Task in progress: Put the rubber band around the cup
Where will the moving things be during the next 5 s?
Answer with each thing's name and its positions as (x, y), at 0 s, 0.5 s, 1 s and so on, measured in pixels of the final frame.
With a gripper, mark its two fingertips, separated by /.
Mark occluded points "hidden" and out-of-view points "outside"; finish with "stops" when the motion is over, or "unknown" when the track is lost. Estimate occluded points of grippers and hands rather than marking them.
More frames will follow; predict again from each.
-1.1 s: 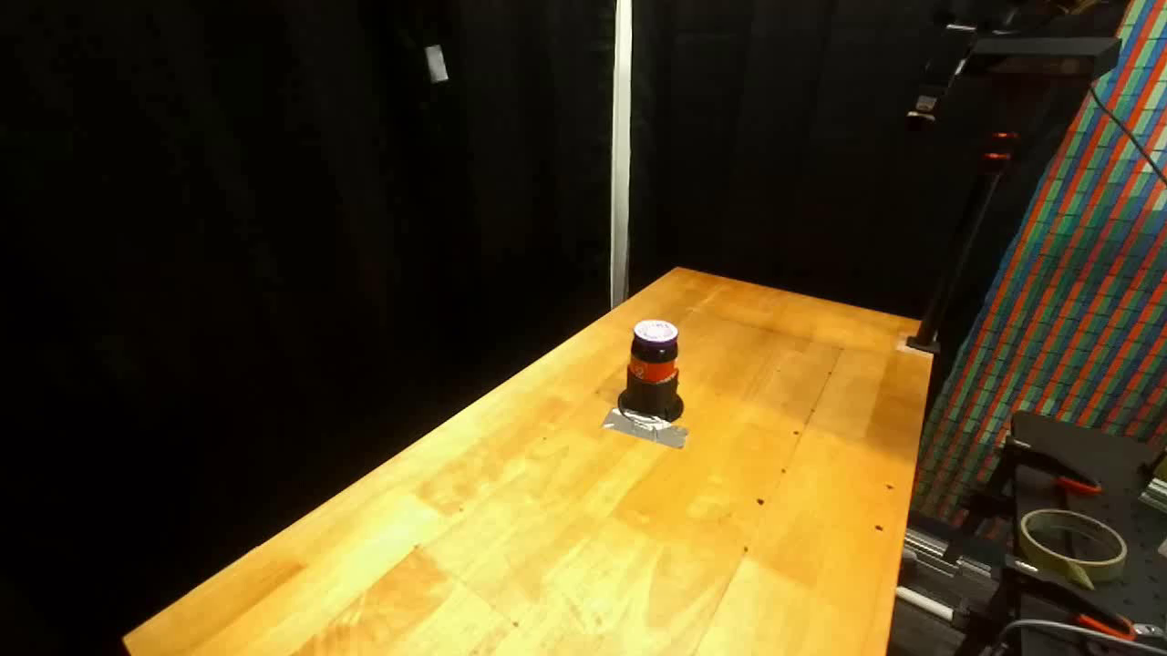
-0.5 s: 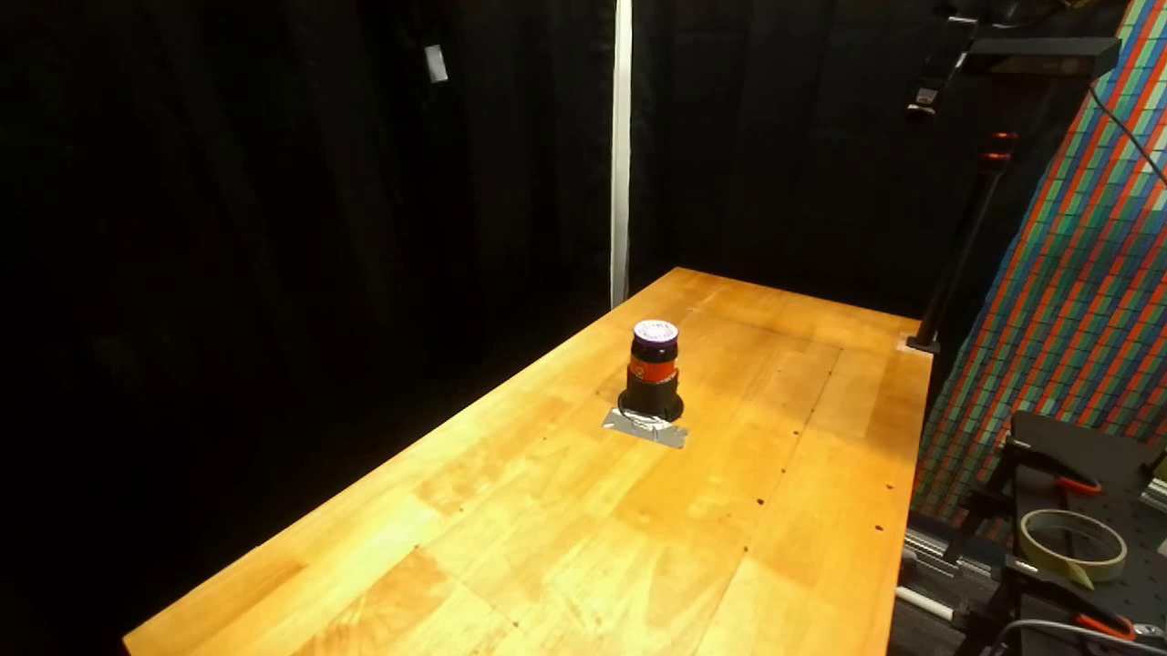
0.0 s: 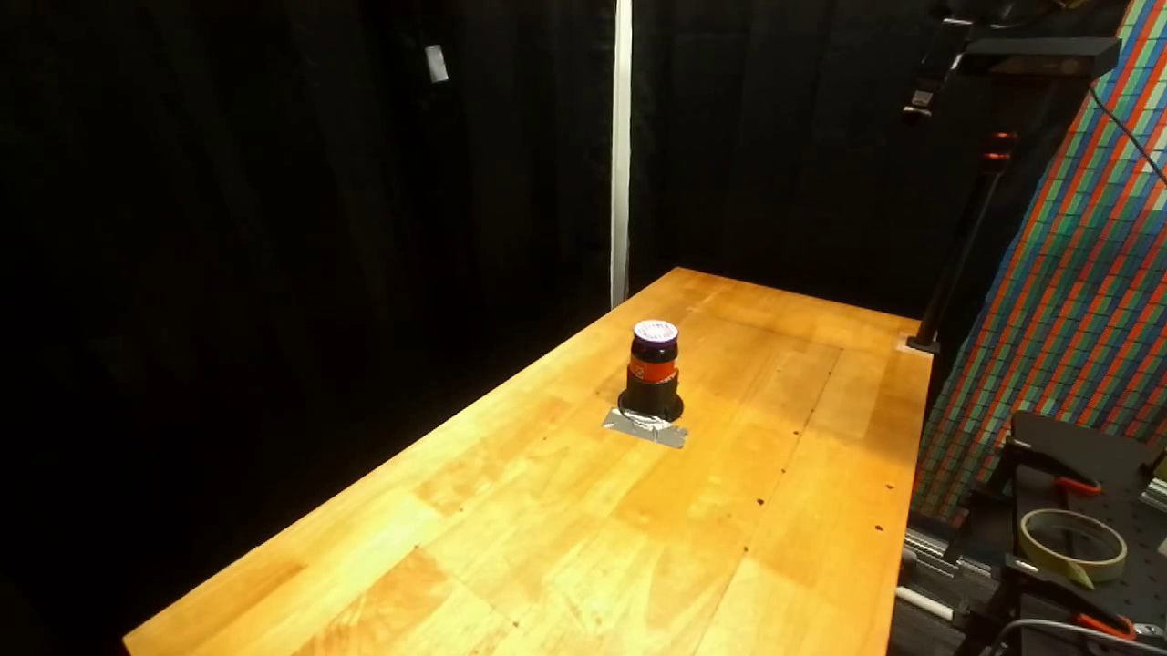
thin rubber band: (917, 111) (810, 151) (704, 191) (660, 254) (644, 300) (641, 325) (645, 329) (661, 331) (676, 340) (680, 344) (672, 351)
gripper: (913, 126)/(908, 128) (816, 140)/(803, 151) (718, 190)/(693, 212) (673, 248)/(645, 272) (659, 295)/(631, 320) (655, 318)/(627, 344) (661, 323)/(632, 348) (682, 328)/(651, 349) (707, 339)/(678, 362) (726, 343)/(699, 367) (716, 347)/(696, 380)

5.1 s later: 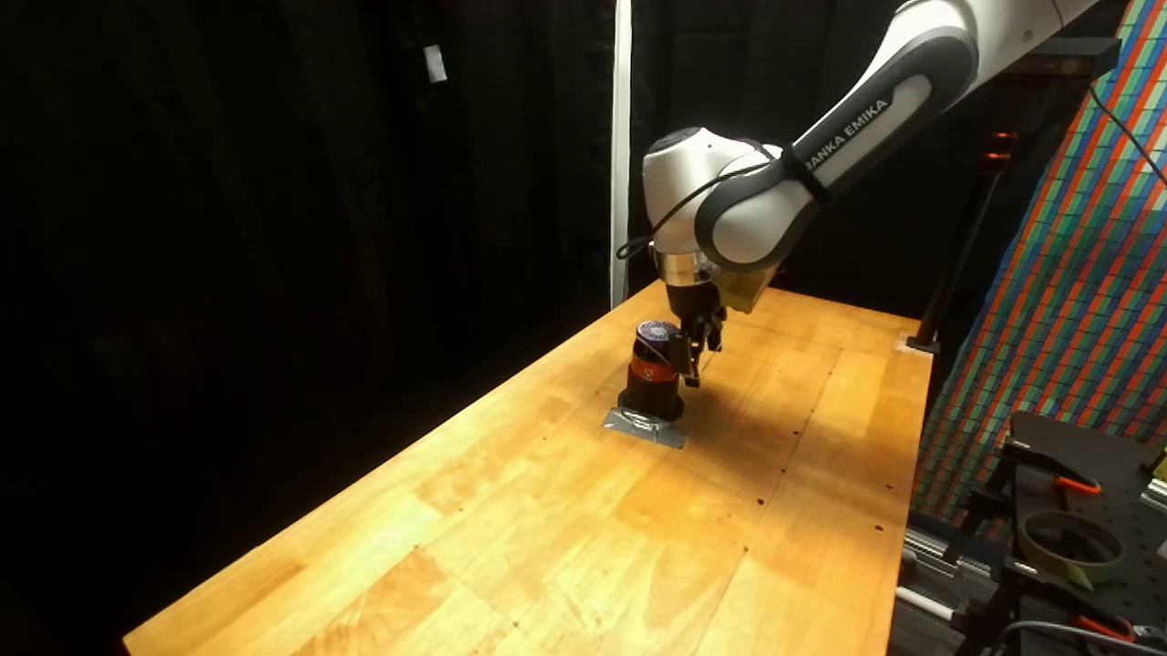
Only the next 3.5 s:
gripper: (715, 349)/(695, 383) (712, 352)/(694, 389) (710, 345)/(694, 376) (700, 345)/(696, 354) (687, 341)/(686, 343) (687, 337)/(686, 339) (689, 314)/(689, 315) (695, 318)/(695, 320)

